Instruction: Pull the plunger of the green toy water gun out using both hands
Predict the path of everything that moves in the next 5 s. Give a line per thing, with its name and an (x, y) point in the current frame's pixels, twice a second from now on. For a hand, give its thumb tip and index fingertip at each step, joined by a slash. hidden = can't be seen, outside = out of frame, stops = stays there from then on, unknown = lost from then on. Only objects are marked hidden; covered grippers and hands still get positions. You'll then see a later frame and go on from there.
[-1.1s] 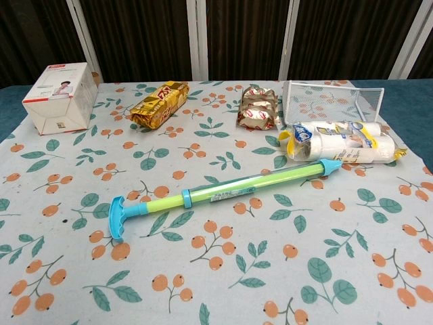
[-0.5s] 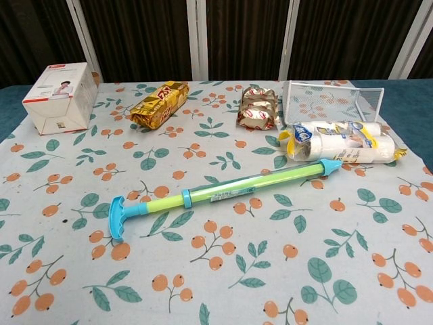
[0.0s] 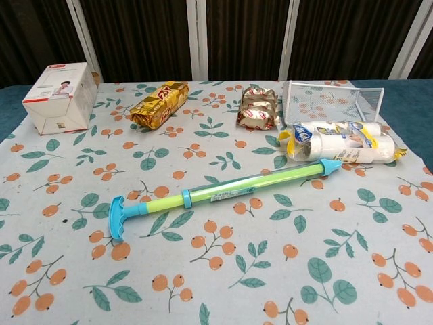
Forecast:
green and blue toy water gun: (225, 192) (225, 192) (225, 192) (225, 192) (225, 194) (212, 196) (193, 191) (190, 190) (194, 190) stops
left robot hand: outside (74, 182)/(88, 146) (132, 204)/(139, 176) (142, 221)/(148, 196) (136, 222)/(140, 203) (111, 207)/(115, 195) (89, 193)/(94, 181) (86, 189)/(93, 178) (91, 188)/(97, 177) (93, 187)/(99, 176) (91, 184)/(97, 173)
right robot hand: outside outside outside outside outside outside outside outside (313, 210)/(291, 148) (298, 210)/(284, 171) (299, 217)/(288, 185)

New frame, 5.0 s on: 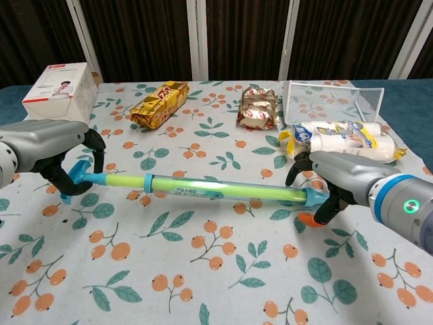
green and blue toy water gun: (195, 188) (195, 189) (196, 192) (199, 187) (202, 182) (206, 179) (206, 173) (204, 170) (203, 168) (204, 169) (211, 202)
left robot hand: (91, 184)/(97, 173) (91, 182)/(97, 171) (88, 185)/(95, 175) (85, 187)/(91, 176) (75, 186)/(81, 175) (62, 182)/(68, 170) (42, 180)/(49, 168) (16, 176)/(22, 165) (4, 175)/(10, 163) (0, 175)/(5, 163) (0, 169)/(29, 125)
right robot hand: (299, 217)/(288, 185) (298, 218)/(292, 194) (300, 213)/(298, 195) (312, 202)/(310, 185) (330, 195)/(330, 182) (350, 192)/(350, 180) (365, 183)/(365, 171) (379, 181)/(379, 170) (385, 180)/(385, 169) (390, 180)/(390, 169) (398, 175)/(383, 128)

